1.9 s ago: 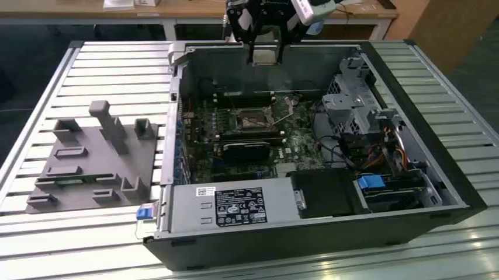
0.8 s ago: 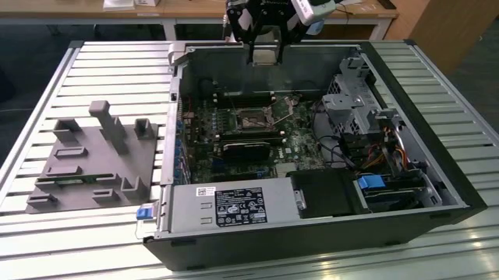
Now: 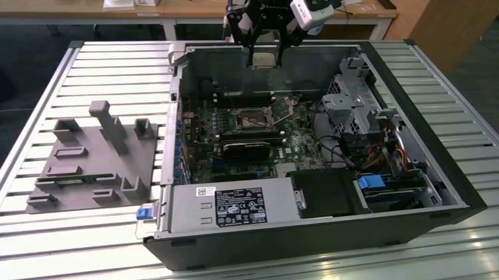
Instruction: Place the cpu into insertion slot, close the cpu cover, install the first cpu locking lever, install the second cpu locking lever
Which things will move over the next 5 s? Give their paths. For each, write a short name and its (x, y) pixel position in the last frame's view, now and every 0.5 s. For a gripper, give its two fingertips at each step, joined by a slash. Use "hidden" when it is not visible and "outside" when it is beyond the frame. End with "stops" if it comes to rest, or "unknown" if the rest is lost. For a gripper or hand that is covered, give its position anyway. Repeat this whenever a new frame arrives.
silver CPU chip: (264, 60) (264, 63) (263, 67) (263, 70) (263, 73) (262, 76) (262, 79) (261, 81) (261, 84) stops
gripper: (274, 70)/(252, 70) (274, 73)/(251, 73) (273, 76)/(251, 76) (273, 78)/(251, 78) (272, 81)/(251, 81) (272, 84)/(250, 84) (271, 87)/(250, 87) (271, 89)/(250, 89) (270, 92)/(250, 91) (271, 94)/(250, 92) (271, 96)/(251, 93)

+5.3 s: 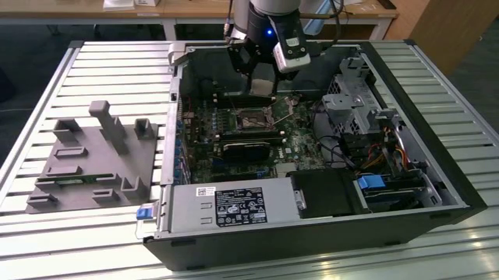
silver CPU chip: (262, 88) (262, 89) (262, 90) (262, 90) (262, 91) (262, 93) (262, 95) (262, 97) (263, 99) stops
gripper: (271, 96)/(251, 93) (272, 98)/(252, 93) (272, 99)/(253, 93) (272, 100)/(254, 93) (273, 102)/(255, 94) (272, 104)/(256, 95) (272, 107)/(257, 96) (272, 109)/(257, 97) (272, 111)/(258, 99) (271, 113)/(259, 100) (271, 115)/(261, 101)

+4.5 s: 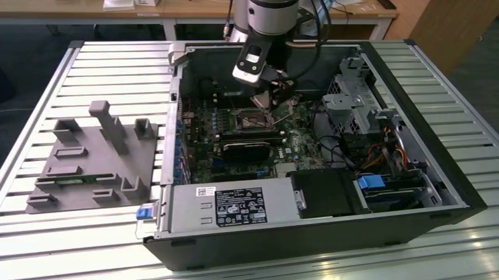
silver CPU chip: (263, 100) (263, 102) (263, 103) (263, 105) (262, 106) (262, 107) (261, 109) (260, 110) (259, 111) stops
gripper: (271, 113)/(259, 100) (271, 115)/(261, 101) (270, 116)/(262, 103) (269, 118)/(262, 104) (269, 120)/(263, 106) (267, 122)/(263, 107) (265, 122)/(261, 107) (263, 121)/(259, 106) (261, 122)/(257, 108) (259, 124)/(256, 110) (257, 125)/(254, 111)

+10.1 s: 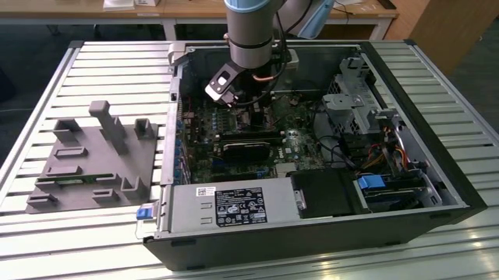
gripper: (254, 131)/(251, 115) (254, 130)/(251, 114) (254, 128)/(251, 112) (254, 128)/(251, 112) (254, 127)/(251, 112) (253, 125)/(252, 116) (253, 122)/(252, 119) (253, 120)/(253, 120) (253, 120)/(253, 120) (253, 118)/(253, 118) (253, 114)/(253, 114)

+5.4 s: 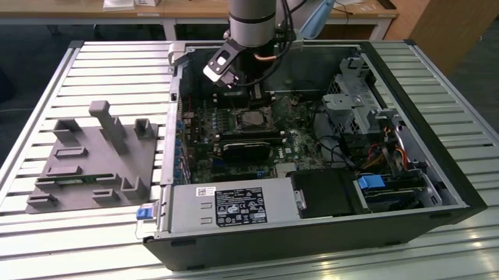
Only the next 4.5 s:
gripper: (254, 112)/(254, 112) (254, 108)/(254, 108) (254, 105)/(254, 105) (254, 105)/(254, 105) (254, 105)/(254, 105) (254, 105)/(254, 105) (255, 104)/(254, 104) (255, 104)/(255, 104) (259, 104)/(259, 104) (264, 104)/(264, 104)

